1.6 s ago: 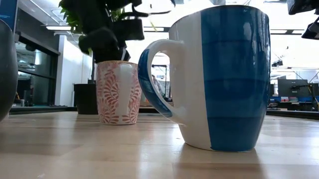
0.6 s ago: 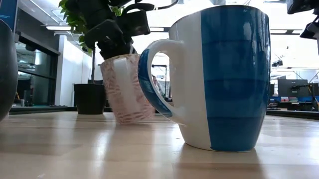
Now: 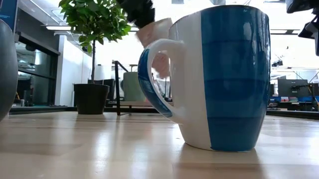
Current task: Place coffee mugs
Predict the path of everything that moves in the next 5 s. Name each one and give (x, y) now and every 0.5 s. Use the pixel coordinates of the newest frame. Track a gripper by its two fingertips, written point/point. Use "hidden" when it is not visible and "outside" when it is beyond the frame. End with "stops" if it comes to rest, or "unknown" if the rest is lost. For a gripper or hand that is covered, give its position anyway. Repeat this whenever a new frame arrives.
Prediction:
pink and white patterned mug: (160, 48) hidden hidden hidden (167, 74) (167, 79) (166, 85) stops
robot's left gripper: (164, 45)/(164, 45) (175, 32)/(175, 32) (182, 54)/(182, 54) (172, 63)/(172, 63) (168, 68)/(168, 68) (170, 79)/(170, 79) (167, 80)/(167, 80) (168, 80)/(168, 80) (167, 79)/(167, 80) (167, 73)/(167, 73) (157, 57)/(158, 57)
robot's right gripper: outside/(318, 64) outside/(318, 64) outside/(315, 64) (317, 60)/(312, 62) stops

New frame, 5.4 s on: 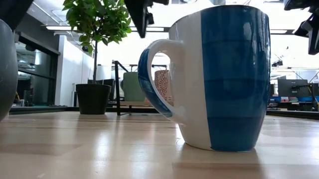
robot's left gripper: (143, 39)/(141, 35) (71, 51)/(66, 48) (50, 67)/(45, 63) (57, 75)/(52, 71) (61, 75)/(56, 72) (61, 75)/(56, 72) (61, 75)/(56, 72) (64, 73)/(60, 71) stops
robot's right gripper: (315, 60)/(310, 63) (264, 37)/(262, 40) (201, 47)/(202, 49) (172, 52)/(172, 53) (171, 72)/(170, 73) (177, 76)/(176, 76) (176, 77)/(176, 77) (172, 85)/(172, 85) (176, 87)/(176, 87) (167, 81)/(167, 81) (160, 78)/(160, 78)

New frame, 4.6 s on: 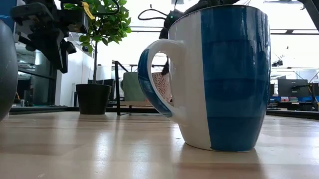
robot's right gripper: (162, 79)/(162, 79) (159, 78)/(159, 78) (164, 80)/(164, 80) (167, 80)/(167, 80) (168, 81)/(168, 81) (179, 87)/(179, 87) (181, 86)/(181, 86) (178, 86)/(179, 86) (172, 84)/(172, 84) (167, 81)/(167, 81) (176, 86)/(176, 86)

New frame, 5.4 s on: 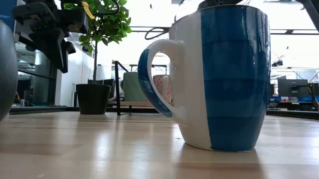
dark gray rounded mug: (3, 71) (3, 71) (3, 71) (3, 71) (3, 71) (3, 71) (3, 71) (3, 71) (6, 71) (28, 68) (101, 48)
robot's left gripper: (66, 73)/(62, 70) (66, 73)/(62, 70) (75, 69)/(72, 65) (86, 63)/(83, 59) outside outside (13, 22)/outside outside (13, 100)/outside (59, 90)/(58, 90) (143, 30)/(143, 30)
robot's right gripper: (187, 88)/(187, 88) (273, 65)/(272, 65) (305, 41)/(304, 41) (311, 27)/(311, 27) (282, 19)/(278, 22) (289, 27)/(275, 38) (291, 30)/(275, 45) (291, 32)/(275, 47) (291, 34)/(275, 48) (298, 45)/(281, 58) (301, 58)/(285, 70)

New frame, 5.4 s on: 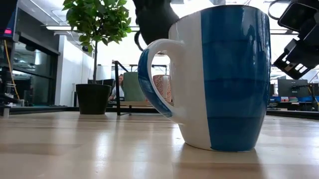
dark gray rounded mug: (159, 31) (158, 63) (157, 94) stops
robot's left gripper: (161, 39)/(161, 39) (162, 81)/(162, 81) (160, 97)/(160, 97) (159, 98)/(159, 98) (160, 97)/(159, 98) (164, 78)/(163, 79) (132, 57)/(130, 52) (30, 45)/(19, 38) (16, 62)/outside (28, 66)/(11, 55) (36, 61)/(19, 50)
robot's right gripper: (300, 57)/(286, 70) (296, 58)/(282, 70) (297, 58)/(282, 70) (298, 58)/(283, 70) (299, 58)/(284, 70) (300, 59)/(285, 71) (277, 52)/(264, 60) (269, 45)/(257, 55) (246, 28)/(238, 40) (224, 33)/(215, 45) (202, 55)/(190, 65)

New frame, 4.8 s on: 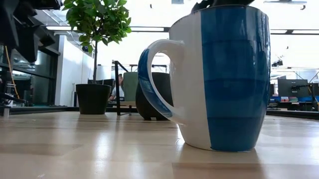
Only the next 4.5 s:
blue and white mug: (212, 78) (213, 78) (223, 75) (211, 71) (172, 54) (170, 30) (176, 28) (178, 52) (178, 70) (179, 80)
robot's left gripper: (34, 63)/(17, 52) (36, 60)/(19, 49) (41, 58)/(25, 47) (42, 58)/(26, 47) (45, 57)/(29, 47) (45, 57)/(30, 47) (48, 57)/(34, 47) (52, 56)/(39, 47) stops
robot's right gripper: (207, 42)/(195, 52) (204, 69)/(191, 78) (198, 88)/(185, 94) (184, 96)/(183, 96) (166, 86)/(166, 86) (169, 20)/(169, 20) (176, 32)/(176, 32) (173, 56)/(173, 56) (172, 75)/(172, 75) (184, 81)/(184, 81)

